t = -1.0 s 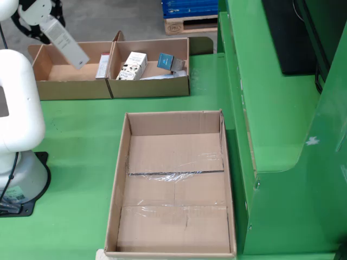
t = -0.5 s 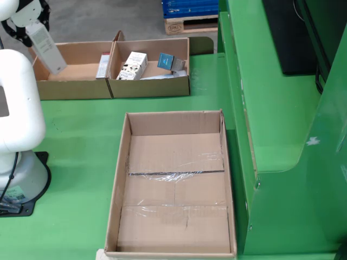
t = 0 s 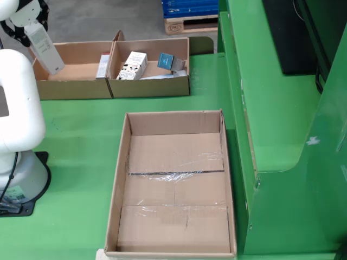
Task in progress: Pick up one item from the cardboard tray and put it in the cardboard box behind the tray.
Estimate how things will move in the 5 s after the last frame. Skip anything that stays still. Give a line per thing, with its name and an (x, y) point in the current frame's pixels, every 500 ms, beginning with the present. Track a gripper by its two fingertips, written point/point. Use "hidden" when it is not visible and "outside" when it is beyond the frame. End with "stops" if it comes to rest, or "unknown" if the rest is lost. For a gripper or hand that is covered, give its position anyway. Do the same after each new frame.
tall white carton: (44, 48) (44, 48) (44, 48) (46, 56) (46, 61) (46, 63) stops
robot's right gripper: (28, 40)/(41, 31) (28, 40)/(41, 31) (25, 41)/(44, 28) (19, 42)/(48, 22) (15, 41)/(49, 18) (15, 41)/(50, 18) (15, 41)/(50, 18) (15, 41)/(50, 18) (15, 41)/(50, 18) (15, 41)/(50, 19) (13, 48)/(47, 24)

